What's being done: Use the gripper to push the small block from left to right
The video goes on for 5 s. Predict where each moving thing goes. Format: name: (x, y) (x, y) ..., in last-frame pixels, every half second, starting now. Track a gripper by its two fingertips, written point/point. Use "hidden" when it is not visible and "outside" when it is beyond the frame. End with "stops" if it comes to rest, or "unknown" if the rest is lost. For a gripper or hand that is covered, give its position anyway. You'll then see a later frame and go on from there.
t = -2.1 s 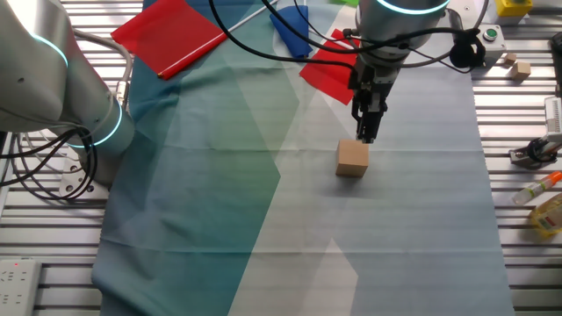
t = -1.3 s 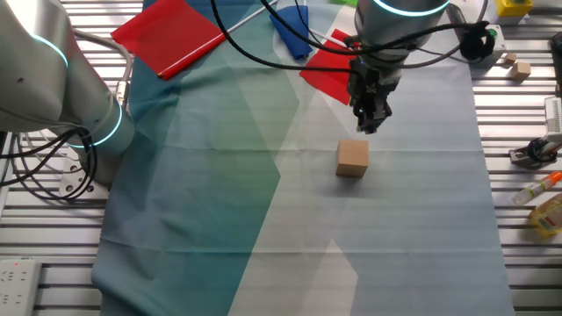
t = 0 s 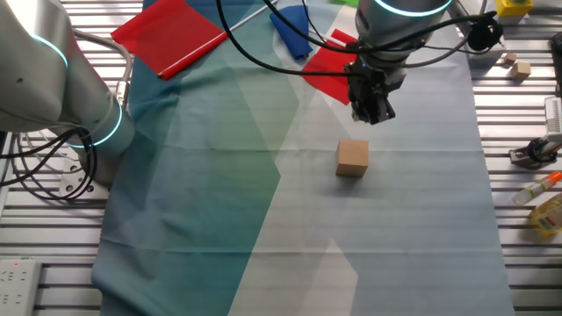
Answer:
gripper: (358, 117)/(358, 117) (358, 136)/(358, 136) (363, 152)/(363, 152) (361, 158)/(361, 158) stops

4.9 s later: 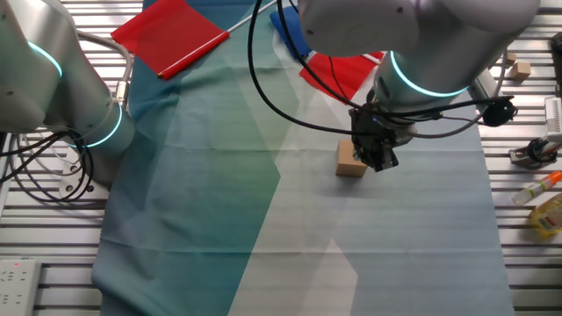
wooden block: (352, 158) (352, 158) (352, 158) (352, 158) (352, 158) (352, 158) (352, 158) (352, 158) (352, 156) (352, 150) (351, 142)
gripper: (358, 157)/(358, 157) (357, 157)/(357, 157) (358, 165)/(358, 165) (358, 175)/(358, 175) (357, 179)/(357, 179) (356, 181)/(356, 181) (353, 181)/(353, 181) (351, 179)/(351, 179) (351, 177)/(351, 177) (350, 170)/(350, 170) (348, 161)/(348, 161)

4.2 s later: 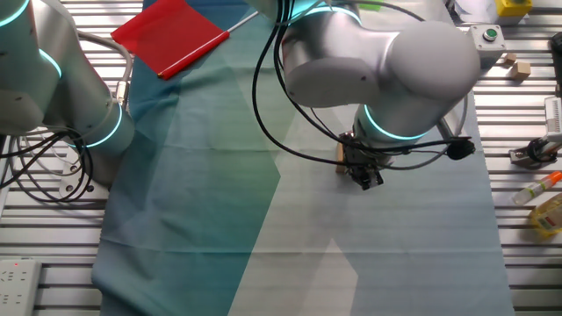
wooden block: (352, 155) (352, 147) (351, 139) (350, 131) (350, 123) (350, 118) stops
gripper: (351, 174)/(351, 174) (350, 167)/(350, 167) (348, 158)/(348, 158) (348, 149)/(348, 149) (347, 141)/(347, 141) (348, 135)/(348, 135) stops

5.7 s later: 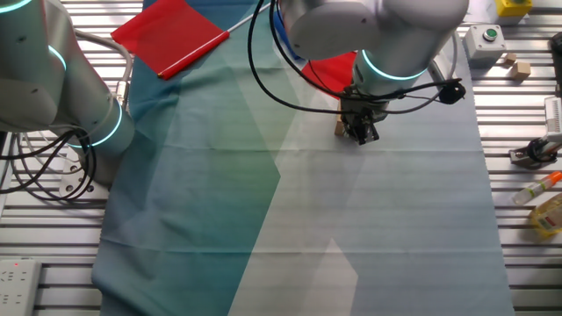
wooden block: (350, 118) (350, 118) (350, 116) (350, 114) (350, 111) (350, 111) (351, 102) (349, 91) (349, 82) stops
small red flag: (339, 66) (339, 66) (339, 66) (339, 66) (339, 66) (339, 66) (339, 66) (339, 62) (341, 57) stops
gripper: (348, 135)/(348, 135) (348, 136)/(348, 136) (346, 133)/(346, 133) (346, 131)/(346, 131) (349, 131)/(349, 131) (350, 129)/(350, 129) (349, 119)/(349, 119) (346, 109)/(346, 109) (345, 97)/(345, 97) stops

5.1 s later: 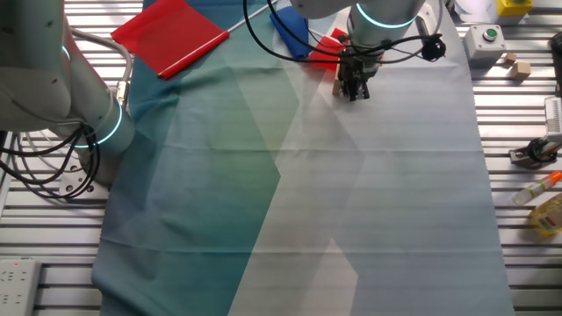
gripper: (345, 97)/(345, 97) (345, 94)/(345, 94) (344, 93)/(344, 93) (343, 90)/(343, 90) (343, 84)/(343, 84) (343, 80)/(343, 80) (344, 70)/(344, 70) (346, 60)/(346, 60) stops

